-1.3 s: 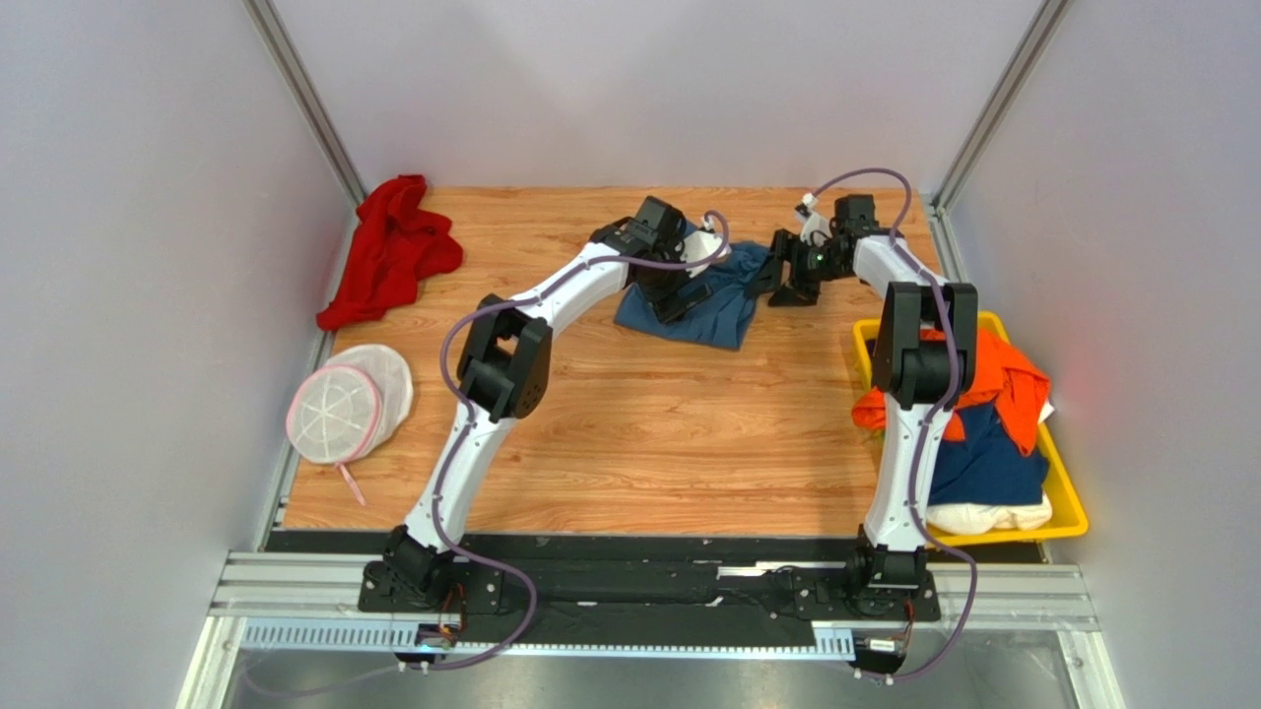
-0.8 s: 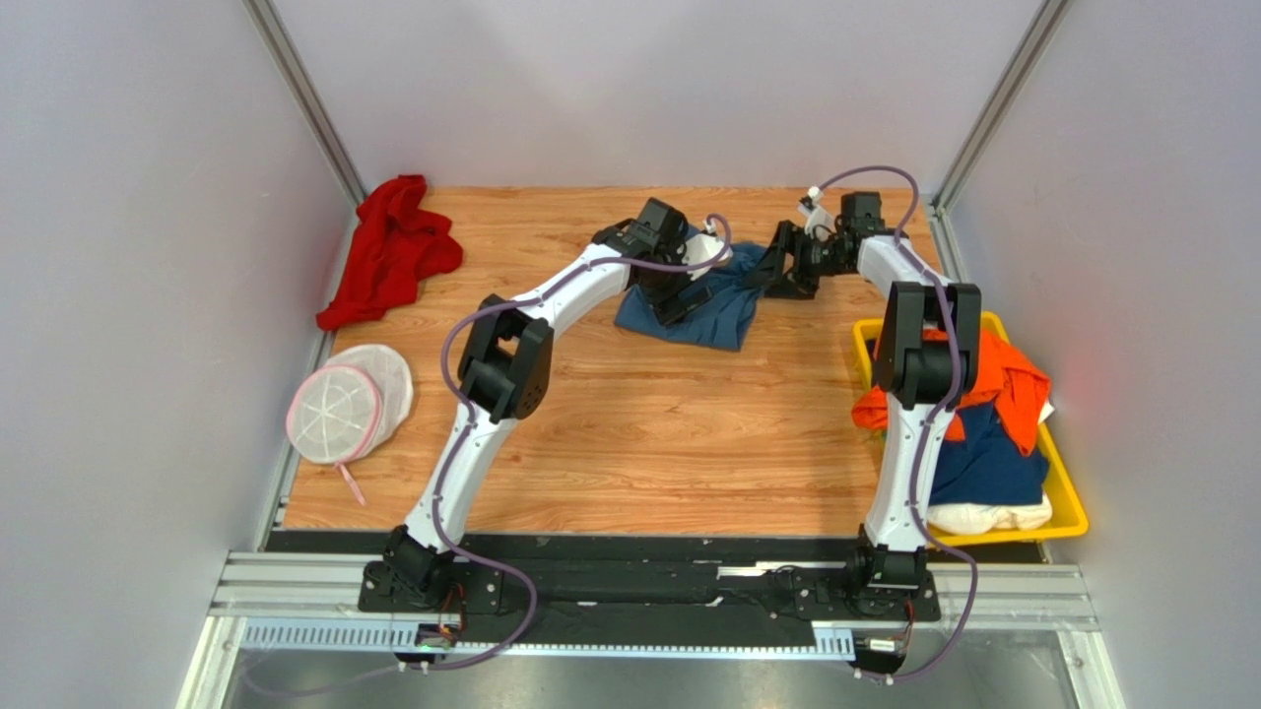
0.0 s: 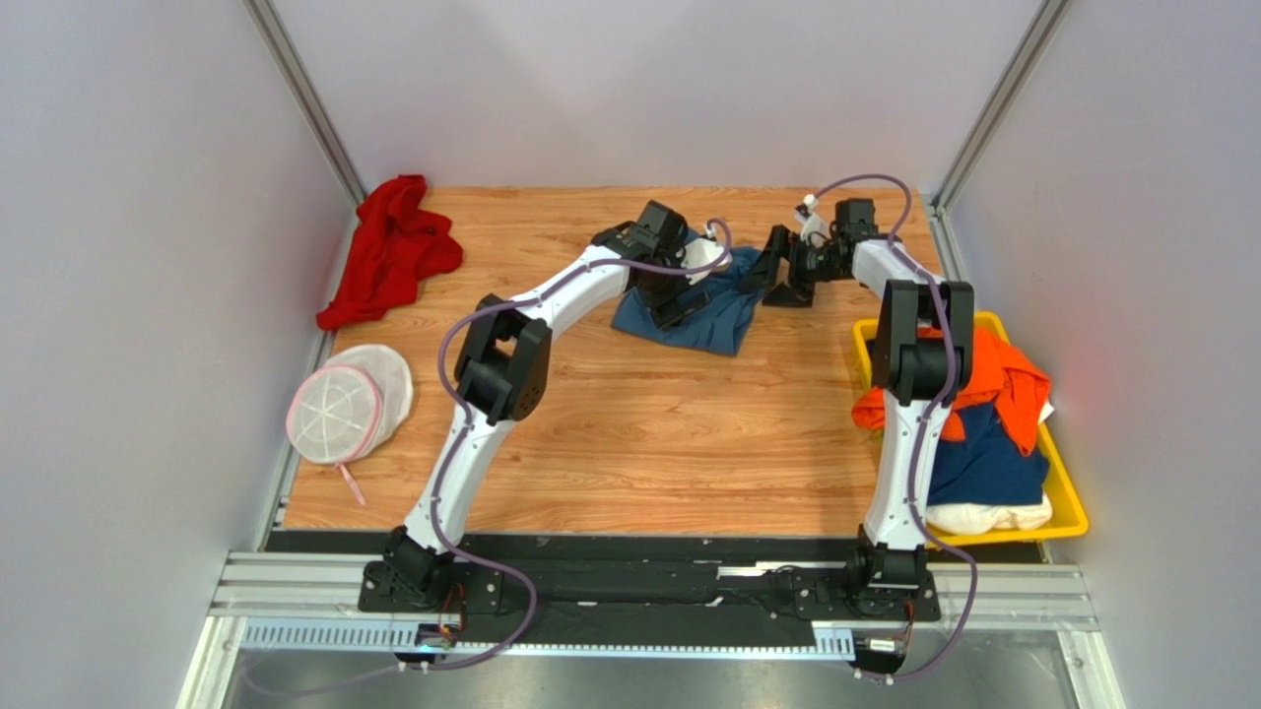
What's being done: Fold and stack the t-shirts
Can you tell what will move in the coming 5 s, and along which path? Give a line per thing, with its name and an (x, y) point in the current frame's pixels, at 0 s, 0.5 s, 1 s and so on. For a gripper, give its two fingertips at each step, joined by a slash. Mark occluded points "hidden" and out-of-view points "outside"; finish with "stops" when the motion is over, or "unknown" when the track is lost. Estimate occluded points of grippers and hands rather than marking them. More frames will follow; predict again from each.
blue t-shirt: (692, 299) (684, 303) (699, 300) (795, 241) (840, 254) (864, 253) (884, 244) stops
robot's left gripper: (662, 287)/(679, 324) (660, 290)/(677, 327) (662, 287)/(678, 325) (653, 251)/(672, 294) (644, 270)/(660, 313) (637, 283)/(652, 325) (636, 284)/(650, 326) (631, 289)/(645, 330) (615, 254)/(641, 299) (541, 235)/(586, 267) (495, 267)/(546, 298)
robot's right gripper: (737, 286)/(762, 302) (709, 298)/(729, 308) (741, 301)/(743, 301) (835, 243)/(837, 244) (888, 271)/(891, 271) (919, 260)/(922, 259) (933, 244)/(950, 240) (922, 250)/(952, 244) (905, 216)/(960, 214) (873, 270)/(927, 272) (853, 292)/(906, 295)

